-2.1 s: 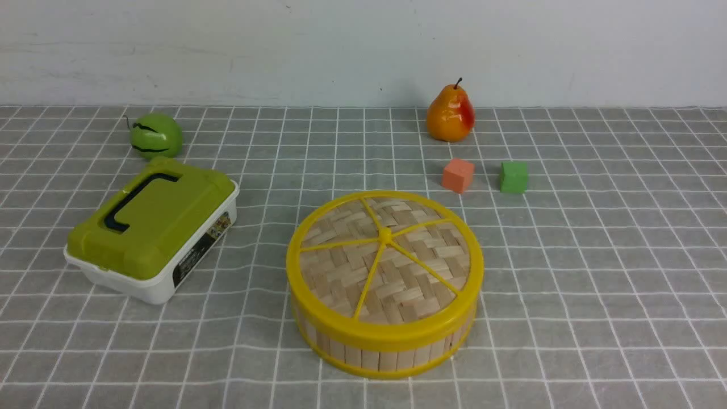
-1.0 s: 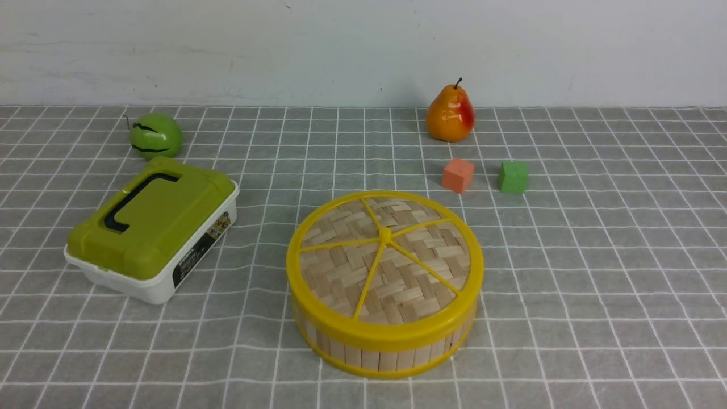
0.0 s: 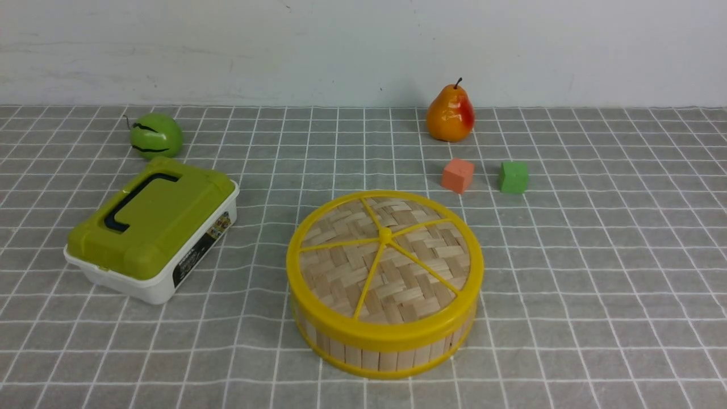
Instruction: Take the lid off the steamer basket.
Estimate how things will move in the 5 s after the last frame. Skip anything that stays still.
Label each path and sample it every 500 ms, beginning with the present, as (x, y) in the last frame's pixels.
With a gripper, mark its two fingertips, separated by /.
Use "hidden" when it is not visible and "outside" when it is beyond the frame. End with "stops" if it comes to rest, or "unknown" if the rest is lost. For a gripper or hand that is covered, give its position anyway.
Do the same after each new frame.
woven steamer lid with yellow rim: (385, 267) (385, 267) (385, 267) (385, 267) (385, 267) (385, 267) (385, 267) (385, 267) (427, 150) (567, 189) (594, 309)
robot's right gripper: outside outside outside (615, 191)/(616, 190) (420, 207)/(430, 195) (359, 247)/(391, 220) (373, 242)/(393, 229) (378, 241)/(384, 236) (429, 115)/(436, 111) (613, 186)/(621, 183) (591, 276)/(599, 274)

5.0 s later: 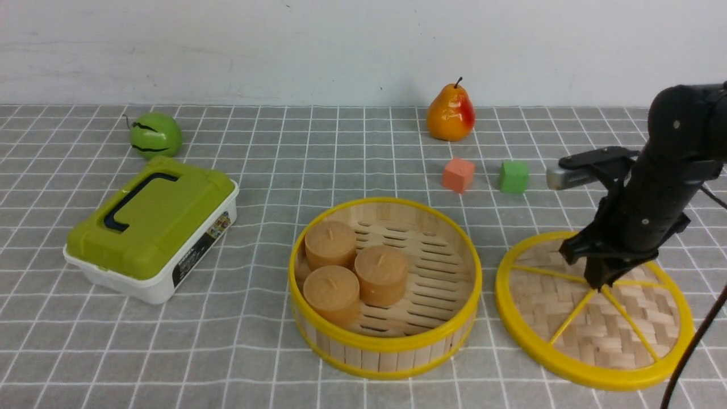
robot's right gripper: (591, 276)/(599, 274) (593, 225)/(638, 214) outside outside outside outside outside stops

